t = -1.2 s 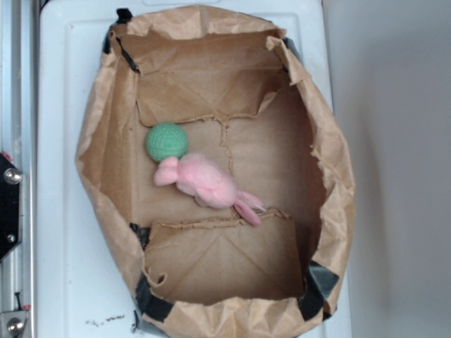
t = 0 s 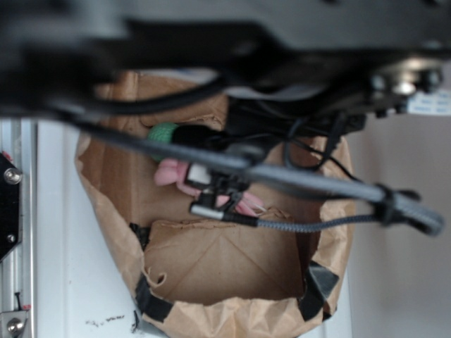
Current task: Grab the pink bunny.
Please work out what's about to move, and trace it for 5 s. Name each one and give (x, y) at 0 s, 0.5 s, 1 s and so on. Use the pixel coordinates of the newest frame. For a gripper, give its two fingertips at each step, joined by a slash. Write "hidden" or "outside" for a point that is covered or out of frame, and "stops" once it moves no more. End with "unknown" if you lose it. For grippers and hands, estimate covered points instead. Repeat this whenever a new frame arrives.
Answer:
pink plush bunny: (206, 184) (206, 184) (206, 184) (206, 184) (206, 184) (206, 184) (198, 186) hidden hidden hidden hidden
black robot gripper: (185, 144)/(236, 116) (169, 154)/(224, 117) (154, 164)/(212, 118) (138, 174)/(200, 119) (145, 181)/(206, 125) (176, 182)/(231, 131) (179, 190)/(229, 143) (169, 195)/(211, 154) (161, 201)/(193, 169) (164, 196)/(192, 169) (171, 184)/(200, 155)

